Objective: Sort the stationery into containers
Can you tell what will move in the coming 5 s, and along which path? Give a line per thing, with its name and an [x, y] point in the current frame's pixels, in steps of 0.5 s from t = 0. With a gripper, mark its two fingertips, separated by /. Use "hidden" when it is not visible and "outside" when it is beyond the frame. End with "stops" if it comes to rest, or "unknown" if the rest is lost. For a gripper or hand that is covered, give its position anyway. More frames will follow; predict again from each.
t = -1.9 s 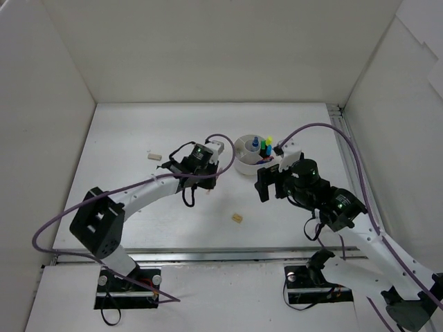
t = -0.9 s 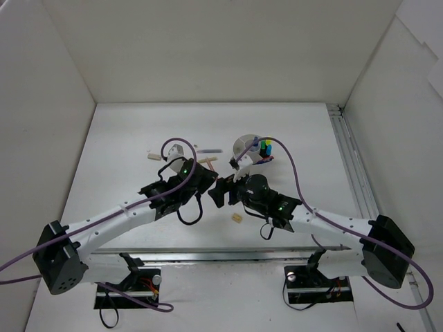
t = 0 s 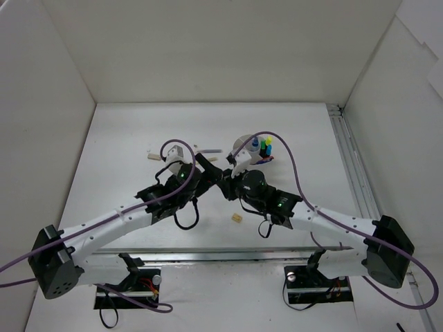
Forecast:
orange highlighter pen: hidden [240, 142] hidden hidden [239, 154] [241, 150] hidden [241, 150] stops
yellow highlighter pen: [204, 162] [204, 162] [204, 162] [204, 162] [204, 162] [204, 162] [204, 162] [204, 162] [212, 169] [213, 173] [207, 174]
robot's left gripper: [204, 184]/[221, 171] [164, 179]/[186, 168] [156, 184]/[179, 177] [160, 185]/[182, 178] [177, 175]/[198, 177] [187, 164]/[206, 170] [189, 160]/[206, 165] [199, 160]/[212, 165] [212, 173]/[212, 173] [213, 178]/[214, 178] [209, 177]/[210, 177]
robot's right gripper: [218, 182]/[219, 181] [246, 152]/[248, 151] [249, 151]/[250, 149] [248, 153]/[249, 152] [238, 158]/[247, 143] [242, 154]/[261, 136] [246, 165]/[268, 151] [252, 167]/[275, 154] [260, 170]/[285, 159] [253, 188]/[276, 177] [217, 190]/[238, 177]

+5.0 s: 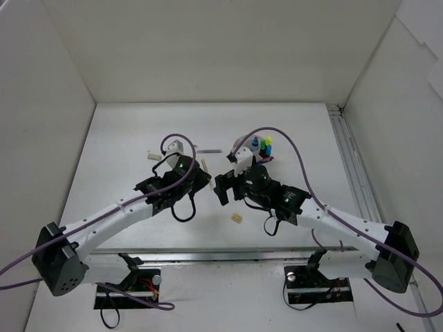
yellow highlighter pen: [207, 174] [202, 171] [201, 171] [221, 163] hidden hidden hidden [244, 156] hidden hidden hidden
robot's left gripper: [209, 177]/[209, 177] [204, 175]/[205, 175] [205, 176]/[205, 176] [196, 182]/[214, 169] [163, 175]/[186, 164] [160, 174]/[185, 168] [161, 176]/[186, 171] [160, 175]/[184, 170] [160, 176]/[184, 170] [161, 176]/[185, 170] [158, 175]/[182, 169]
robot's right gripper: [215, 189]/[236, 177] [205, 186]/[217, 179] [206, 182]/[208, 182] [224, 176]/[225, 176] [251, 155]/[252, 154] [249, 151]/[250, 150] [249, 150]/[250, 149] [244, 154]/[249, 144] [240, 150]/[252, 135] [249, 158]/[267, 142] [249, 155]/[267, 140]

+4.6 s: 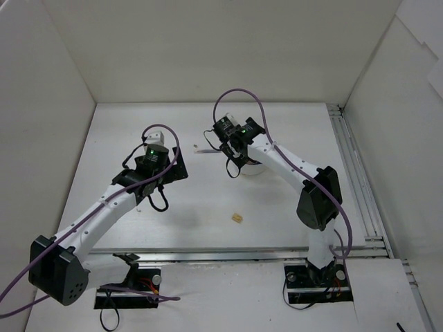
purple highlighter pen: [208, 151] [208, 151] [208, 151] [208, 151] [208, 151] [208, 151] [208, 151] [208, 151] [205, 154] [202, 158] [212, 180]
robot's left gripper: [161, 176]/[185, 170] [157, 175]/[181, 169] [156, 176]/[180, 169] [165, 160]/[188, 152] [185, 161]/[202, 147] [195, 158]/[203, 140] [203, 155]/[206, 148] [207, 153]/[208, 147] [208, 150]/[208, 150] [202, 153]/[202, 153] [215, 177]/[215, 177]
robot's right gripper: [249, 158]/[266, 142] [248, 154]/[266, 139] [246, 146]/[266, 134] [263, 145]/[288, 137] [276, 160]/[304, 156] [280, 160]/[308, 157] [286, 159]/[314, 158] [290, 159]/[318, 160] [296, 159]/[325, 161] [280, 162]/[308, 160] [247, 171]/[271, 163]

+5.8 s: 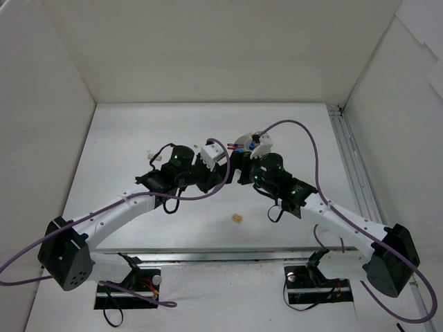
purple highlighter pen: hidden hidden [252, 205] [259, 211] [263, 217] hidden hidden hidden [221, 187] hidden hidden
robot's left gripper: [223, 178]/[223, 179] [223, 178]/[223, 178] [217, 170]/[226, 178] [203, 170]/[220, 183] [200, 174]/[218, 187] [195, 175]/[213, 188] [195, 175]/[213, 188] [205, 178]/[222, 185] [222, 179]/[229, 180] [227, 175]/[227, 175] [214, 172]/[215, 171]
robot's right gripper: [217, 169]/[236, 167] [219, 168]/[228, 167] [225, 167]/[225, 167] [252, 166]/[253, 166] [250, 206]/[271, 209] [254, 221]/[262, 223] [254, 214]/[256, 213] [237, 208]/[238, 207] [223, 194]/[224, 194] [220, 191]/[233, 184] [218, 196]/[239, 184]

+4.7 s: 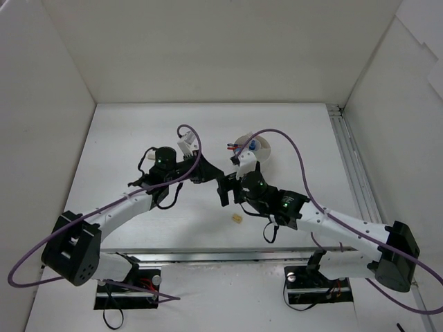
yellow highlighter pen: [251, 137] [251, 137] [251, 137] [251, 137] [251, 137] [251, 137] hidden hidden hidden [239, 142] [241, 149]
robot's left gripper: [222, 172]/[223, 172] [213, 170]/[213, 170] [210, 177]/[211, 177] [207, 170]/[207, 170] [208, 173]/[209, 171] [187, 166]/[200, 158] [147, 168]/[168, 157] [140, 168]/[162, 157] [135, 167]/[158, 157] stops
robot's right gripper: [218, 190]/[240, 181] [214, 199]/[233, 184] [204, 190]/[215, 179] [205, 192]/[213, 183] [210, 191]/[211, 189] [238, 172]/[239, 171] [265, 137]/[267, 136] [277, 126]/[277, 124] [270, 135]/[270, 134] [262, 132]/[262, 130] [249, 129]/[248, 128]

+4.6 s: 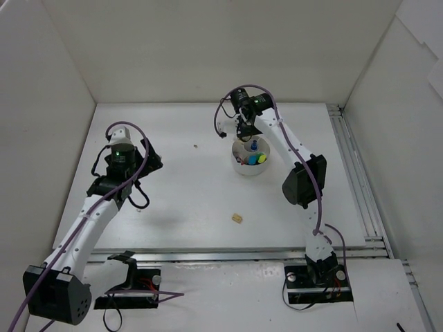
yellow highlighter pen: [239, 142] [241, 150] [243, 158] hidden hidden hidden hidden [244, 158] stops
robot's left gripper: [135, 168]/[158, 158] [134, 167]/[156, 157] [133, 165]/[155, 155] [132, 169]/[155, 159] [130, 169]/[152, 159] [128, 175]/[149, 163] [134, 164]/[152, 150] [140, 165]/[156, 150] [146, 165]/[156, 153] [152, 157]/[152, 157] [183, 140]/[184, 140]
robot's right gripper: [261, 130]/[260, 129] [245, 130]/[245, 128] [248, 142]/[248, 141] [248, 157]/[247, 156] [247, 161]/[244, 152] [243, 156]/[241, 131] [243, 149]/[263, 132] [260, 156]/[287, 149] [271, 159]/[300, 156] [273, 160]/[302, 158] [274, 165]/[302, 163]

